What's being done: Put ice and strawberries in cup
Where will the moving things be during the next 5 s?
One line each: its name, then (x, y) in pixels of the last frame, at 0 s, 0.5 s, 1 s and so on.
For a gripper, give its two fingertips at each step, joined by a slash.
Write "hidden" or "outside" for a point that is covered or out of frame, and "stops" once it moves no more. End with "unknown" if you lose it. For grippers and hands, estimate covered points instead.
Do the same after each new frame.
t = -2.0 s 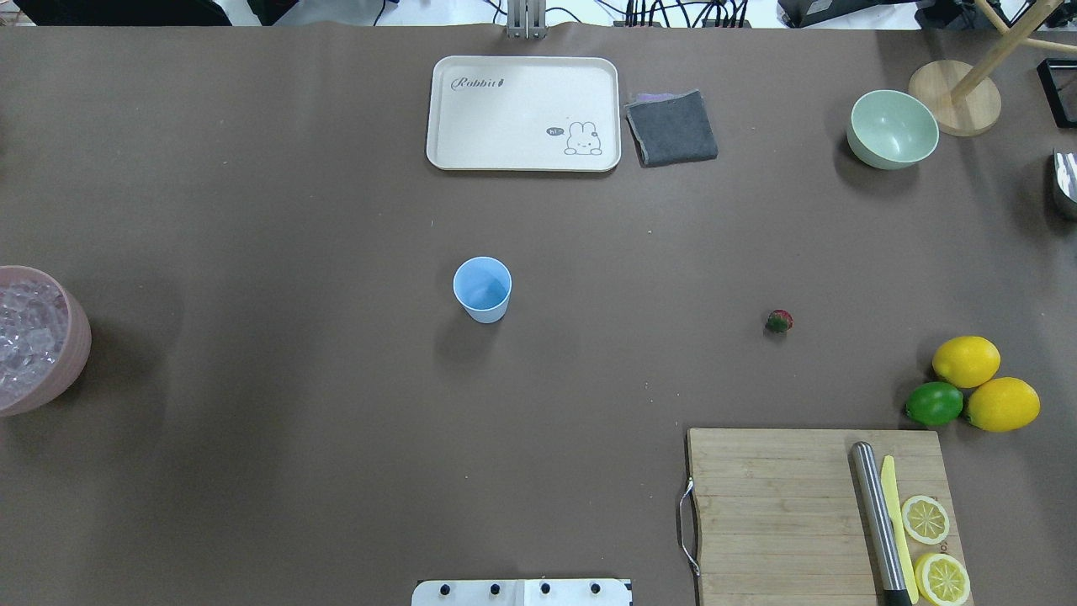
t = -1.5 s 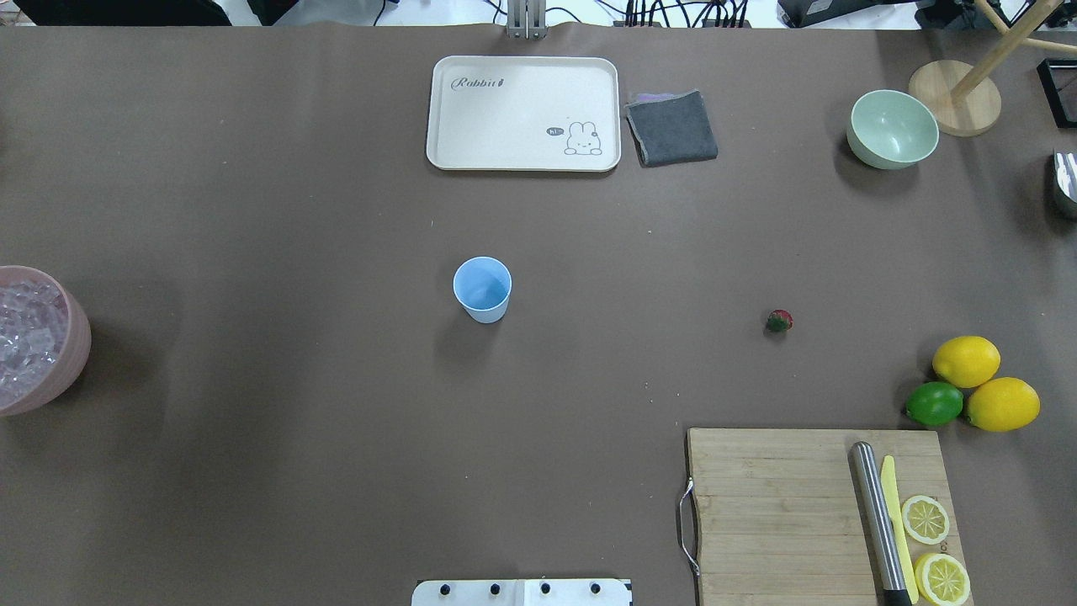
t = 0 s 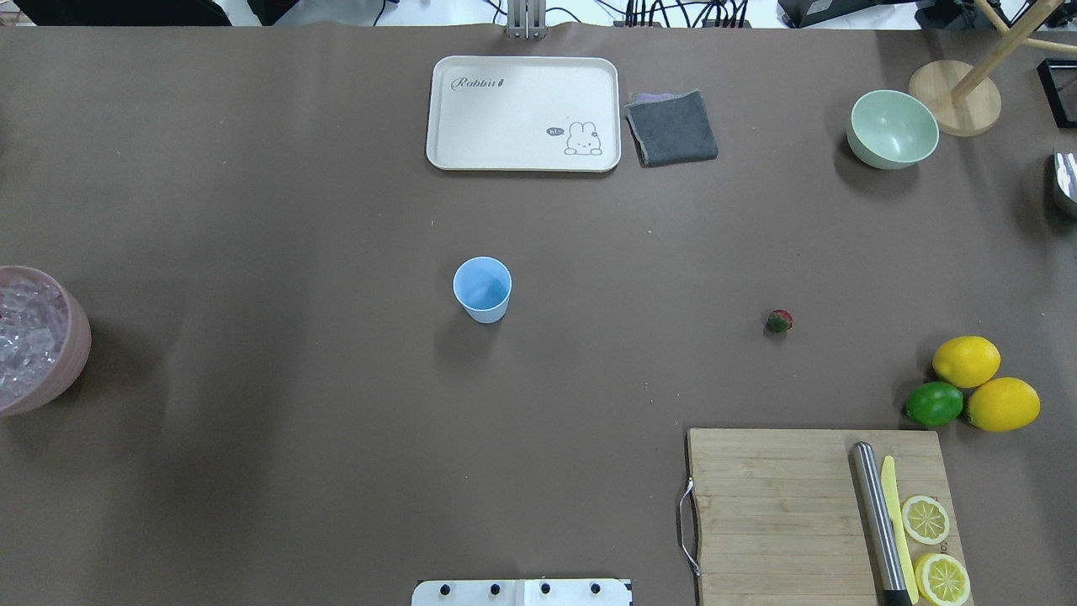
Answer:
clear ice cube: hidden hidden hidden hidden hidden hidden hidden (159, 275) (313, 274) (383, 282) (453, 290)
robot's left gripper: outside outside/(14, 349) outside/(14, 355) outside/(12, 349) outside/(4, 346) outside/(0, 335) (17, 283)/(33, 288) (170, 245)/(186, 247) (352, 273)/(369, 273) (435, 289)/(452, 289) (468, 282)/(485, 282)

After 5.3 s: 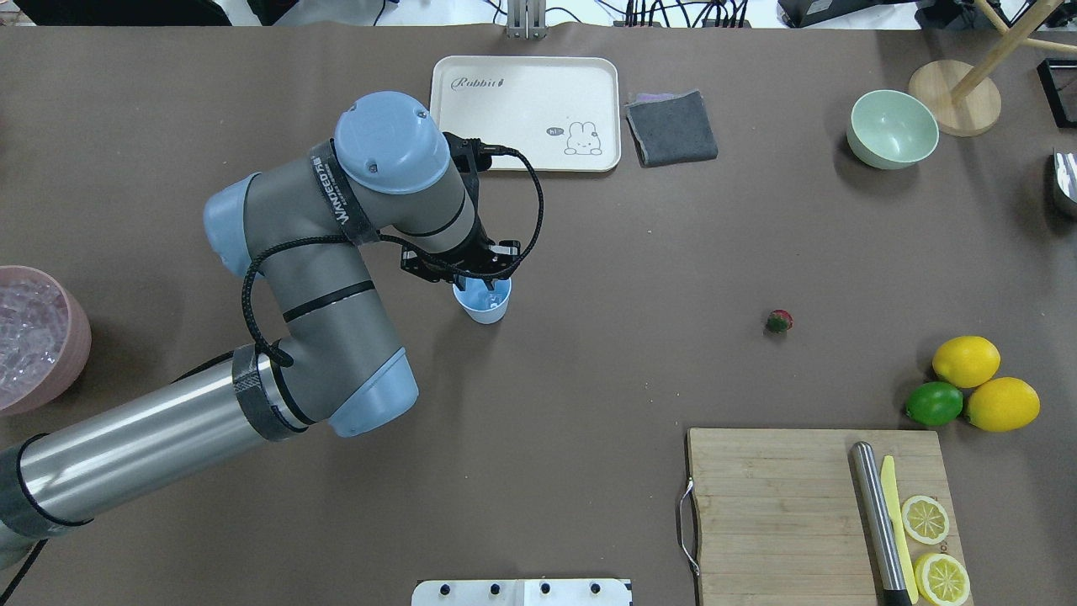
robot's left gripper: (465, 281)/(486, 281) (342, 257)/(405, 256) (205, 250)/(268, 251) (71, 264)/(135, 260) outside/(60, 308) outside/(19, 337) outside/(24, 333) outside/(38, 345) (15, 360)/(49, 357) (19, 365)/(53, 363) (23, 368)/(48, 366)

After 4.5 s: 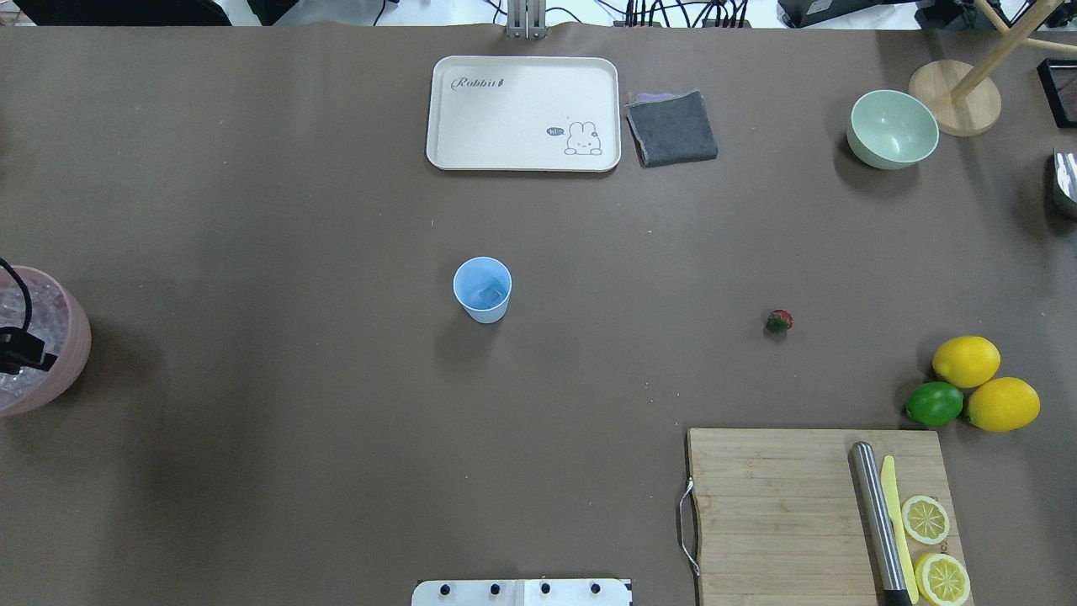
clear ice cube: (35, 365) (35, 365) (35, 365) (35, 365) (35, 326) (165, 236) (306, 233) (414, 249) (478, 272) (481, 298) (481, 298)
robot's left gripper: (19, 365)/(53, 363) (21, 368)/(49, 366) (29, 367)/(44, 366) (26, 362)/(40, 361) (26, 323)/(41, 322) (151, 219)/(168, 218) (337, 225)/(354, 221) (435, 245)/(452, 241) (470, 266)/(486, 263) (445, 254)/(484, 248) (315, 232)/(363, 234)
robot's right gripper: outside outside outside outside outside outside outside (1075, 272)/outside (1045, 269)/outside stops

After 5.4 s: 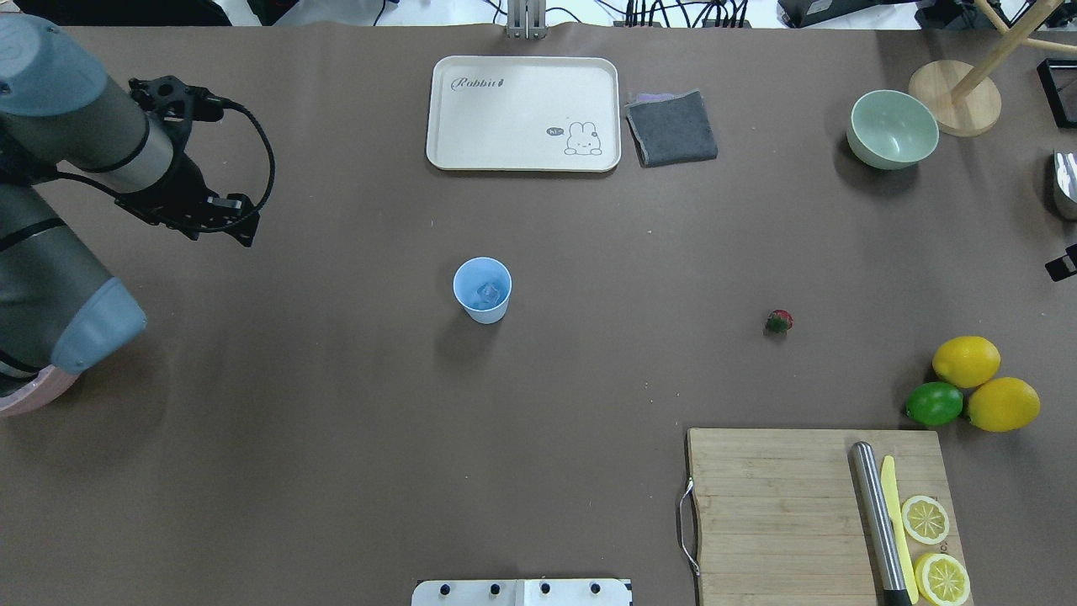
robot's left gripper: (194, 233)/(243, 239) (67, 250)/(121, 249) outside/(17, 275) outside/(4, 294) outside/(29, 310) outside/(31, 327) outside/(22, 352) outside/(32, 363) outside/(39, 366) stops
robot's right gripper: (1042, 275)/outside (1045, 276)/outside (1044, 275)/outside (1045, 274)/outside (1046, 276)/outside (1048, 282)/outside (1053, 288)/outside (1057, 293)/outside (1060, 296)/outside stops

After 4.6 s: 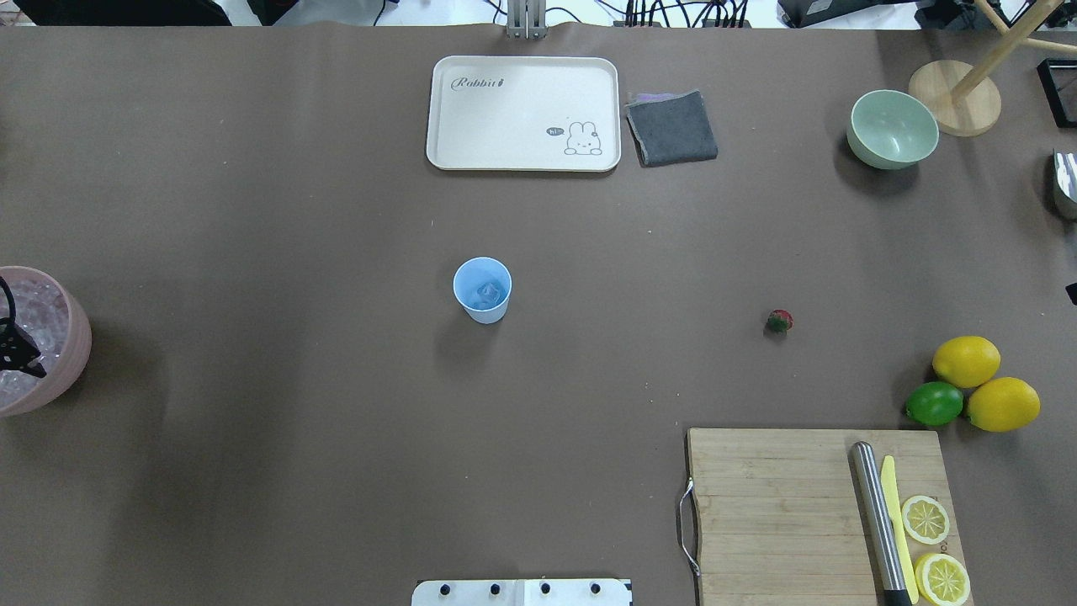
clear ice cube: (22, 380) (22, 380) (22, 380) (22, 380) (24, 381) (28, 383) (24, 381) (60, 338) (180, 275) (353, 250) (461, 259)
robot's left gripper: outside/(39, 370) outside/(37, 373) (0, 396)/(38, 374) (5, 394)/(37, 375) (15, 389)/(40, 374) (25, 384)/(41, 374) (8, 376)/(24, 366) (31, 334)/(47, 324) (213, 249)/(228, 241) (368, 241)/(384, 235) (455, 252)/(470, 247)
robot's right gripper: (1061, 298)/outside (1063, 301)/outside (1065, 304)/outside (1068, 307)/outside (1072, 310)/outside (1074, 313)/outside (1074, 314)/outside (1073, 314)/outside (1051, 303)/outside (991, 273)/(1050, 262) (927, 261)/(987, 253)

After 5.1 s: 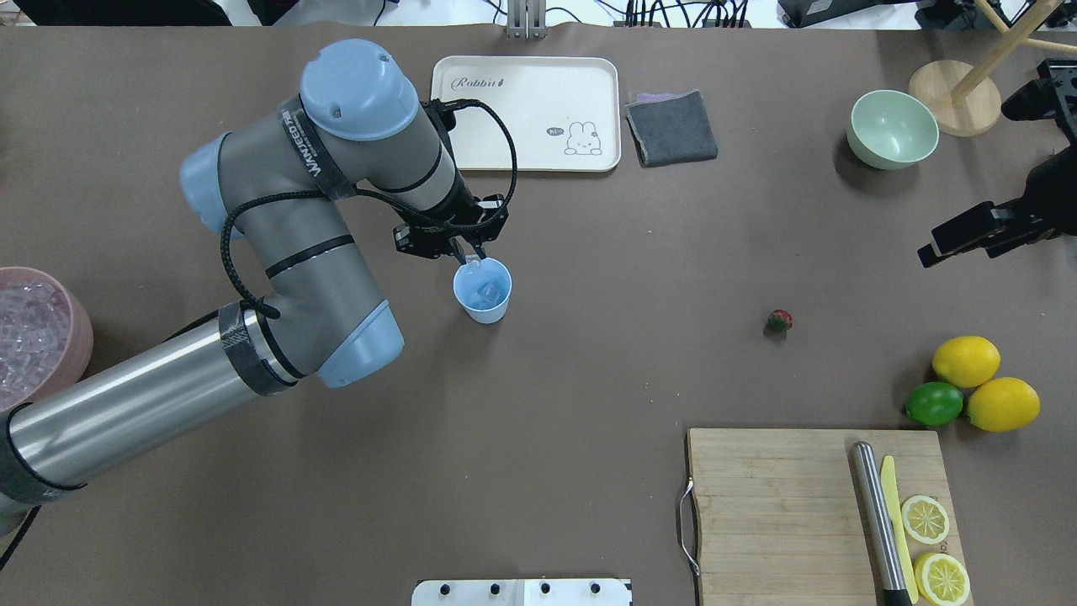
clear ice cube: (473, 261) (481, 284) stops
robot's left gripper: (463, 256)/(478, 251) (453, 260)/(500, 246) (380, 223)/(442, 208) (351, 210)/(414, 195) (348, 209)/(411, 194) (348, 209)/(411, 194) (348, 209)/(411, 194) (336, 200)/(399, 185) (225, 176)/(289, 172) (119, 162)/(185, 166) (80, 152)/(147, 159)
robot's right gripper: (916, 261)/(976, 252) (863, 266)/(922, 256) (805, 302)/(864, 286) (768, 310)/(819, 296) (761, 317)/(809, 306) (758, 323)/(801, 314) (758, 327)/(793, 320) (756, 319)/(776, 315) (684, 282)/(704, 280) (561, 274)/(585, 274) (489, 273)/(514, 274)

